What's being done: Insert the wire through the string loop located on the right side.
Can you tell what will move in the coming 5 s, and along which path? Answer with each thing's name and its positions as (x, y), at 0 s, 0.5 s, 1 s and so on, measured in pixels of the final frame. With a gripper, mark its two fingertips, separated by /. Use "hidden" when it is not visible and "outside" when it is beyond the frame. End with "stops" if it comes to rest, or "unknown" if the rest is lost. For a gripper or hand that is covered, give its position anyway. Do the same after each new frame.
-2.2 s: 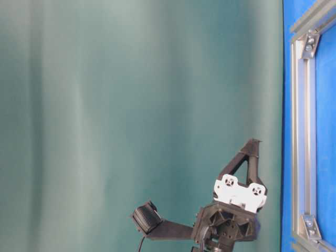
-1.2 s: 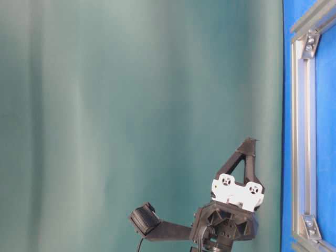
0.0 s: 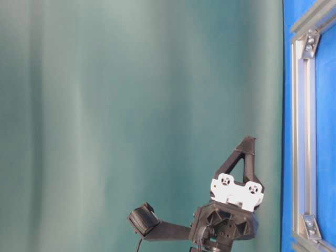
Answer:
left gripper: (250, 138)/(251, 138) (249, 137)/(250, 138) (249, 137)/(250, 138) (249, 137)/(250, 138) (247, 136)/(248, 137) (245, 135)/(246, 135) (249, 131)/(250, 131) (273, 133)/(274, 133) (294, 121)/(296, 122) (289, 39)/(291, 40) (292, 2)/(292, 3)

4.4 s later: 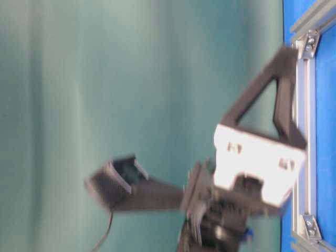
left gripper: (289, 48)/(290, 49) (290, 3)/(292, 4) (300, 0)/(295, 0) (317, 0)/(308, 0) outside outside outside outside outside outside outside

